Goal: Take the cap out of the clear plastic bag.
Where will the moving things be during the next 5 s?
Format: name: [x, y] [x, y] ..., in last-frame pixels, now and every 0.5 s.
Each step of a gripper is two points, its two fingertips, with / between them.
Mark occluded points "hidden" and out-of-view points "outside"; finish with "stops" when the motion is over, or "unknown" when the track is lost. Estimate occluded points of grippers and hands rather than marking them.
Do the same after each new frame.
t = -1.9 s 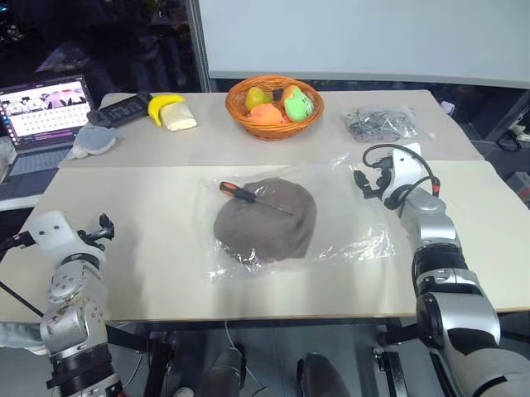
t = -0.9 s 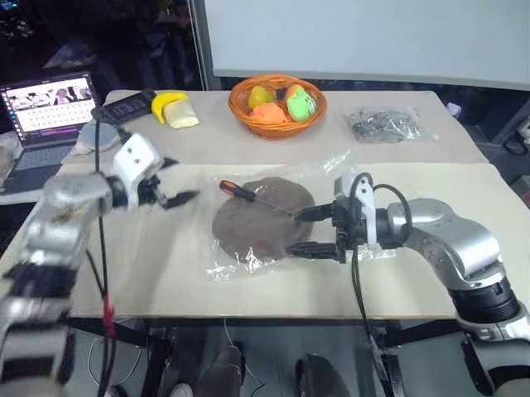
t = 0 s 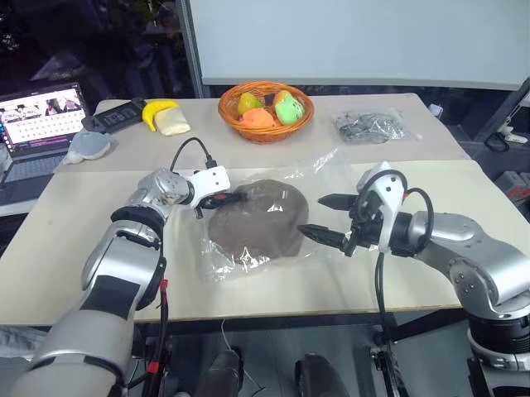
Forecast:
screwdriver with orange and black handle: [236, 197] [236, 170] [177, 161] [118, 151] [112, 153] [116, 153] [116, 155] [111, 159] [109, 161] [109, 159] [100, 158]
brown cap: [259, 219] [262, 218] [261, 218] [260, 218] [257, 218] [258, 218] [254, 218] [244, 217] [239, 216] [245, 210] [264, 201]
clear plastic bag: [287, 216] [291, 216] [290, 216] [290, 216] [286, 216] [288, 216] [285, 215] [278, 214] [275, 213] [280, 208] [282, 196]
left gripper: [228, 194]/[228, 201] [229, 174]/[231, 181] [189, 161]/[198, 167] [149, 149]/[164, 154] [160, 175]/[186, 194] [164, 209]/[188, 238] [170, 212]/[194, 244] [175, 205]/[199, 235] [178, 200]/[201, 230] stops
right gripper: [317, 200]/[297, 227] [314, 203]/[295, 229] [313, 201]/[293, 225] [313, 198]/[291, 220] [312, 213]/[296, 241] [310, 235]/[301, 268] [292, 244]/[288, 277] [267, 240]/[264, 261] [252, 242]/[251, 251] [267, 235]/[268, 241] [337, 201]/[337, 211]

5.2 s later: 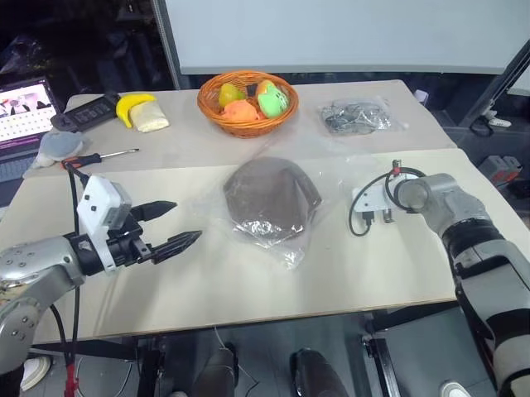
brown cap: [271, 198] [274, 198] [276, 198] [276, 192] [277, 180] [275, 176] [274, 175] [277, 172] [283, 167] [295, 157] [297, 169]
clear plastic bag: [283, 191] [287, 189] [288, 189] [288, 184] [289, 173] [286, 169] [287, 169] [289, 166] [294, 161] [306, 153] [309, 165]
left gripper: [177, 204]/[203, 232] [178, 207]/[204, 235] [184, 206]/[209, 235] [181, 208]/[206, 237] [181, 206]/[206, 236] [182, 207]/[208, 236] [181, 206]/[207, 236] [180, 205]/[207, 235] [184, 201]/[211, 230] [214, 182]/[237, 204] [265, 165]/[272, 169]
right gripper: [364, 187]/[364, 199] [323, 184]/[320, 209] [263, 227]/[248, 263] [263, 223]/[258, 238] [263, 210]/[260, 219] [258, 197]/[254, 205] [244, 193]/[239, 199] [248, 187]/[244, 192] [259, 174]/[256, 178] [288, 146]/[286, 150] [277, 169]/[275, 172]

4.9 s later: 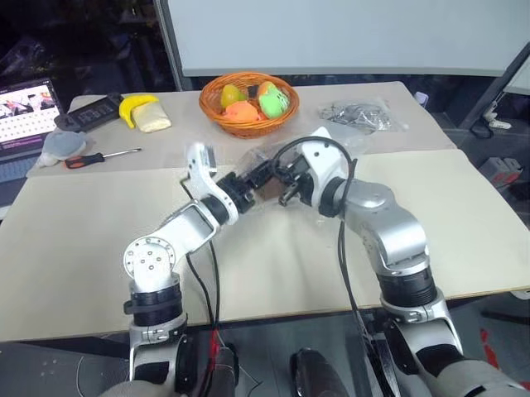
screwdriver with orange and black handle: [99, 158] [107, 155] [111, 153] [112, 153] [100, 157] [105, 155] [108, 154] [108, 154] [107, 155] [103, 156] [101, 157]
brown cap: [297, 169] [297, 169] [301, 167] [328, 163] [316, 179] [319, 180] [322, 180] [332, 180] [339, 181] [328, 186] [286, 200]
clear plastic bag: [309, 165] [309, 165] [313, 162] [337, 155] [330, 179] [333, 180] [335, 180] [342, 182] [346, 183] [340, 187] [319, 199]
left gripper: [269, 162]/[276, 165] [250, 179]/[255, 182] [278, 173]/[282, 177] [307, 172]/[312, 179] [298, 193]/[302, 198] [282, 189]/[287, 194] [298, 184]/[302, 190] [309, 179]/[315, 188] [314, 181]/[318, 188] [301, 188]/[304, 191] [251, 199]/[255, 203]
right gripper: [277, 169]/[275, 172] [277, 171]/[274, 174] [281, 167]/[279, 171] [272, 179]/[270, 183] stops

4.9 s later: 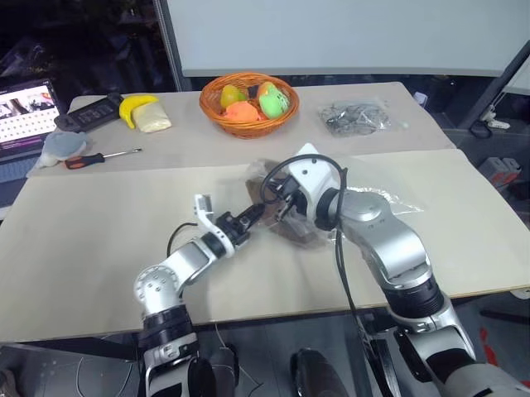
screwdriver with orange and black handle: [99, 158] [108, 154] [107, 154] [106, 155] [104, 155] hidden [108, 153] stops
brown cap: [296, 203] [243, 187] [251, 215] [258, 244] [259, 287] [201, 135] [225, 107] [220, 135] [200, 165] [193, 178] [196, 177]
clear plastic bag: [327, 201] [286, 190] [283, 202] [280, 214] [285, 212] [290, 199] [290, 193] [295, 188] [302, 182] [310, 179] [315, 177]
left gripper: [262, 204]/[265, 208] [210, 179]/[213, 184] [222, 219]/[225, 223] [235, 258]/[238, 262] [223, 315]/[224, 320] [133, 165]/[135, 175] [194, 112]/[197, 119] [208, 139]/[209, 147] [201, 177]/[198, 187] [174, 201]/[170, 216] [113, 223]/[116, 232]
right gripper: [271, 183]/[268, 186] [271, 183]/[268, 186] [271, 184]/[268, 187] [271, 184]/[268, 188] [273, 182]/[270, 185] [273, 179]/[270, 182] [273, 179]/[271, 183] [281, 186]/[277, 191] [290, 195]/[286, 202] [313, 173]/[302, 191] [335, 143]/[340, 155]

